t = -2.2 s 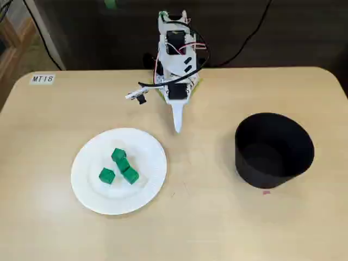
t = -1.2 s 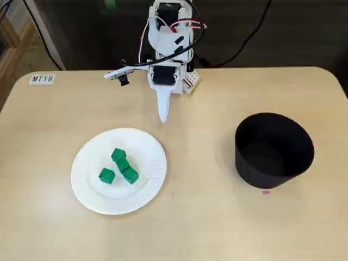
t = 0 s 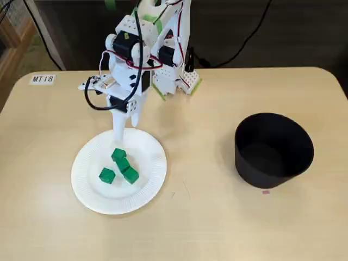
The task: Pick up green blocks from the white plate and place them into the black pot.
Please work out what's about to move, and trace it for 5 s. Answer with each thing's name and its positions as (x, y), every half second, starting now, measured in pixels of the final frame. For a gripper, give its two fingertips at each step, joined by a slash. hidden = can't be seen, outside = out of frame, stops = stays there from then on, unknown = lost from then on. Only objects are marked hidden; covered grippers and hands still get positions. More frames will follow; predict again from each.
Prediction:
green block: (119, 156) (119, 156) (119, 156) (117, 157) (111, 156) (124, 135) (262, 117) (268, 141) (264, 152) (259, 150) (259, 150)
gripper: (132, 127)/(120, 140) (124, 135)/(111, 151) (123, 143)/(110, 161) (120, 155)/(107, 172) (118, 161)/(113, 167) (97, 129)/(89, 130) (278, 119)/(284, 115) (282, 139)/(292, 137) (262, 133)/(263, 134) (137, 126)/(137, 126) (112, 143)/(98, 161)

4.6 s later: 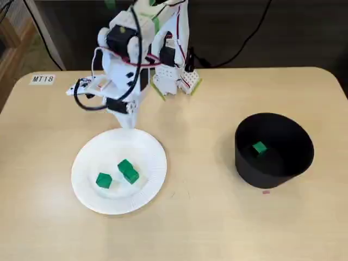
green block: (104, 181) (104, 181) (104, 181) (103, 183) (86, 181) (154, 158) (268, 131) (287, 124) (275, 141) (275, 159) (279, 163)
gripper: (129, 129)/(129, 129) (109, 147)/(95, 167) (107, 165)/(93, 190) (107, 177)/(95, 198) (103, 182)/(98, 190) (139, 157)/(136, 157) (275, 138)/(285, 140) (288, 119)/(298, 122) (272, 136)/(281, 141) (265, 135)/(269, 137) (174, 121)/(174, 121)

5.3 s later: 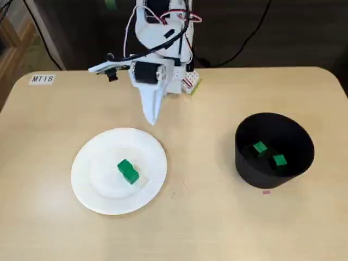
green block: (279, 163) (279, 163) (279, 163) (279, 163) (279, 163) (279, 163) (279, 163) (279, 163) (279, 163) (276, 157) (274, 152)
green block: (130, 175) (130, 175) (130, 175) (130, 175) (139, 174) (150, 172) (162, 171) (285, 126) (281, 123) (265, 138) (250, 153)
gripper: (148, 124)/(148, 124) (146, 144)/(145, 145) (144, 162)/(128, 178) (139, 167)/(122, 182) (133, 174)/(116, 189) (129, 181)/(122, 186) (171, 174)/(170, 173) (287, 132)/(296, 130) (281, 127)/(292, 128) (279, 123)/(293, 126) (273, 123)/(275, 124)

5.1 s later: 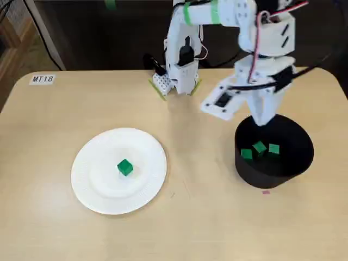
green block: (125, 167) (125, 167) (125, 167) (125, 167) (124, 168) (125, 171) (138, 177) (183, 171) (228, 165) (273, 159) (278, 163)
gripper: (257, 126)/(257, 126) (141, 152)/(141, 152) (129, 152)/(128, 153) (132, 154)/(112, 171) (128, 162)/(122, 167) (119, 168)/(112, 173) (136, 177)/(131, 181) (258, 124)/(264, 124) (279, 123)/(288, 122) (274, 128)/(306, 127) (226, 89)/(226, 89)

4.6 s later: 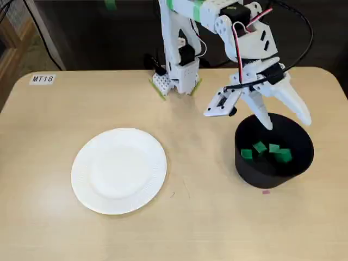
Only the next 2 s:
green block: (283, 156) (277, 165) stops
gripper: (274, 127)/(312, 126) (200, 85)/(200, 85) (182, 121)/(182, 121) (180, 128)/(180, 128) (180, 128)/(180, 128)

